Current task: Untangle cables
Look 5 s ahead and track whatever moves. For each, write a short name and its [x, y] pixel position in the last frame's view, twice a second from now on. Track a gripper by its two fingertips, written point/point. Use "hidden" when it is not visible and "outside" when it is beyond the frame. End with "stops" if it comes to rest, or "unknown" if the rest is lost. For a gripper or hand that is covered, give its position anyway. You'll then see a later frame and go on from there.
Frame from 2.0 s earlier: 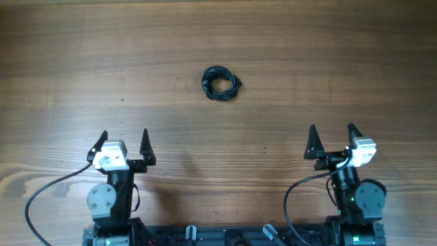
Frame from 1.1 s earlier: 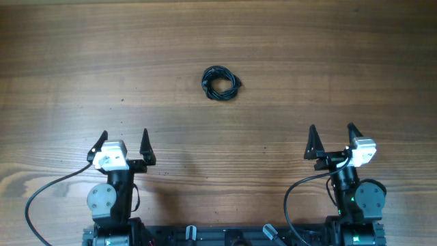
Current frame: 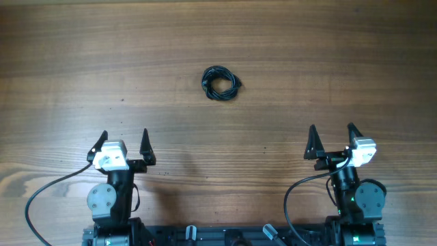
robot's left gripper: [107, 132]/[144, 130] [107, 132]/[144, 130] [107, 132]/[144, 130] [107, 132]/[144, 130] [107, 132]/[144, 130] [104, 122]/[142, 121] [107, 71]/[145, 76] [111, 46]/[147, 48] [133, 30]/[167, 29] [135, 40]/[168, 34] [139, 59]/[175, 50]

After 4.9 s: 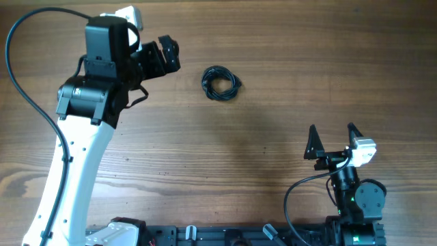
black cable bundle: [221, 83] [221, 83] [221, 83] [221, 83] [221, 83] [221, 83] [221, 83] [221, 83] [222, 82] [224, 81] [227, 75]
robot's left gripper: [140, 56]/[176, 47] [165, 76]/[199, 71] [177, 74]/[210, 71] [177, 75]/[211, 70] [177, 75]/[211, 70] [178, 79]/[211, 71] [192, 76]/[217, 68] [198, 75]/[219, 69] [201, 72]/[220, 72] [208, 77]/[213, 77] [206, 64]/[207, 64]
robot's right gripper: [313, 126]/[348, 124] [313, 126]/[348, 124] [308, 128]/[343, 124] [302, 122]/[334, 115] [297, 103]/[329, 101] [297, 82]/[325, 92] stops

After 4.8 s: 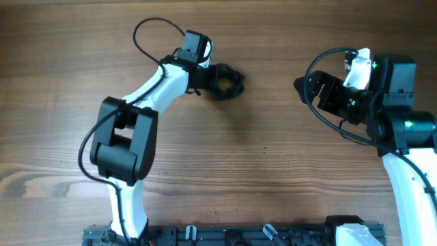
black cable bundle: [225, 82] [230, 64] [234, 47] [240, 46] [245, 60] [239, 84] [238, 84] [237, 85] [236, 85] [247, 80] [250, 73]
robot's left gripper: [211, 80]/[212, 80] [209, 50]/[210, 50] [225, 58]/[225, 56] [212, 56]/[213, 56] [227, 59]/[228, 59] [220, 80]/[221, 80] [220, 80]/[221, 80] [219, 82]/[220, 82] [216, 81]/[217, 81] [229, 74]/[230, 74] [232, 66]/[233, 66]
robot's right gripper: [296, 82]/[324, 94] [293, 77]/[319, 87] [271, 73]/[295, 80] [260, 81]/[283, 85] [250, 79]/[266, 84] [247, 90]/[259, 80] [228, 104]/[235, 93] [232, 95]/[233, 95] [281, 70]/[281, 70] [279, 72]/[286, 71] [261, 83]/[271, 77]

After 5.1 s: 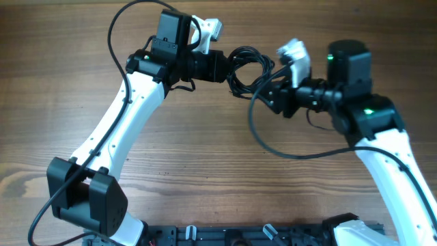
black cable bundle: [251, 72] [242, 82] [242, 84] [243, 83] [247, 82] [255, 80] [264, 76] [256, 79] [244, 88] stops
robot's left gripper: [230, 66]/[231, 66] [226, 75]/[227, 75] [224, 77]/[225, 77] [229, 75]/[229, 75] [232, 73]/[232, 73] [233, 74]/[234, 74] [240, 70]/[241, 70] [234, 69]/[235, 69] [226, 84]/[227, 84] [215, 78]/[215, 77] [225, 82]/[226, 82]
robot's right gripper: [252, 90]/[260, 82] [233, 97]/[239, 88] [234, 98]/[236, 96] [235, 98]/[238, 95] [244, 91]/[244, 91] [281, 73]/[282, 73] [322, 81]/[330, 84] [300, 74]/[323, 72] [243, 104]/[256, 88] [231, 106]/[236, 98] [230, 101]/[232, 99]

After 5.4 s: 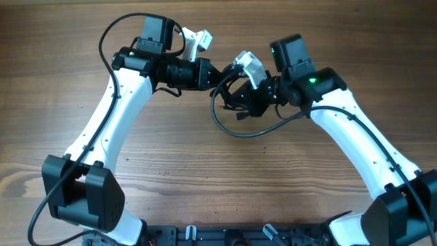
black cable bundle: [242, 89] [253, 88] [260, 80] [262, 76] [257, 73] [257, 73] [268, 81] [266, 78] [267, 75] [268, 72] [273, 61]
robot's left gripper: [224, 81]/[225, 81] [227, 83]/[228, 83] [239, 65]/[240, 66] [240, 65]/[240, 65] [238, 64]/[238, 64] [242, 66]/[243, 66] [249, 70]/[250, 70] [248, 70]/[249, 70] [247, 69]/[248, 69] [251, 65]/[251, 66] [255, 53]/[256, 53]
robot's right gripper: [232, 98]/[233, 97] [291, 74]/[292, 74] [298, 86]/[299, 86] [286, 69]/[304, 73] [286, 55]/[303, 50] [251, 55]/[251, 55] [248, 58]/[248, 58] [266, 70]/[266, 70] [275, 60]/[277, 61] [285, 56]/[302, 54] [288, 58]/[308, 55]

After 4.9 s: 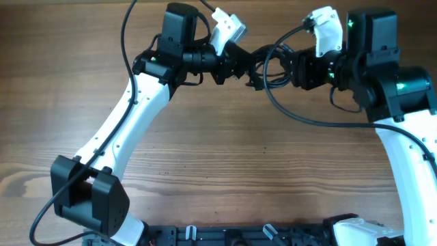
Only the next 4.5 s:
black cable bundle: [270, 67] [273, 56] [268, 65] [264, 70] [263, 69] [262, 69] [269, 71] [272, 78] [275, 86] [280, 94]
robot's left gripper: [254, 58]/[254, 58] [256, 48]/[257, 48] [254, 50]/[254, 50] [254, 58]/[254, 58] [244, 54]/[245, 54] [246, 55]/[246, 55] [251, 58]/[252, 58] [256, 63]/[256, 63] [255, 76]/[255, 76] [261, 82]/[261, 82]
robot's right gripper: [284, 60]/[304, 54] [291, 61]/[305, 63] [285, 61]/[295, 62] [273, 59]/[283, 59] [248, 76]/[248, 76] [250, 72]/[251, 72] [254, 67]/[254, 67] [260, 66]/[260, 66] [271, 55]/[271, 55] [267, 52]/[272, 52]

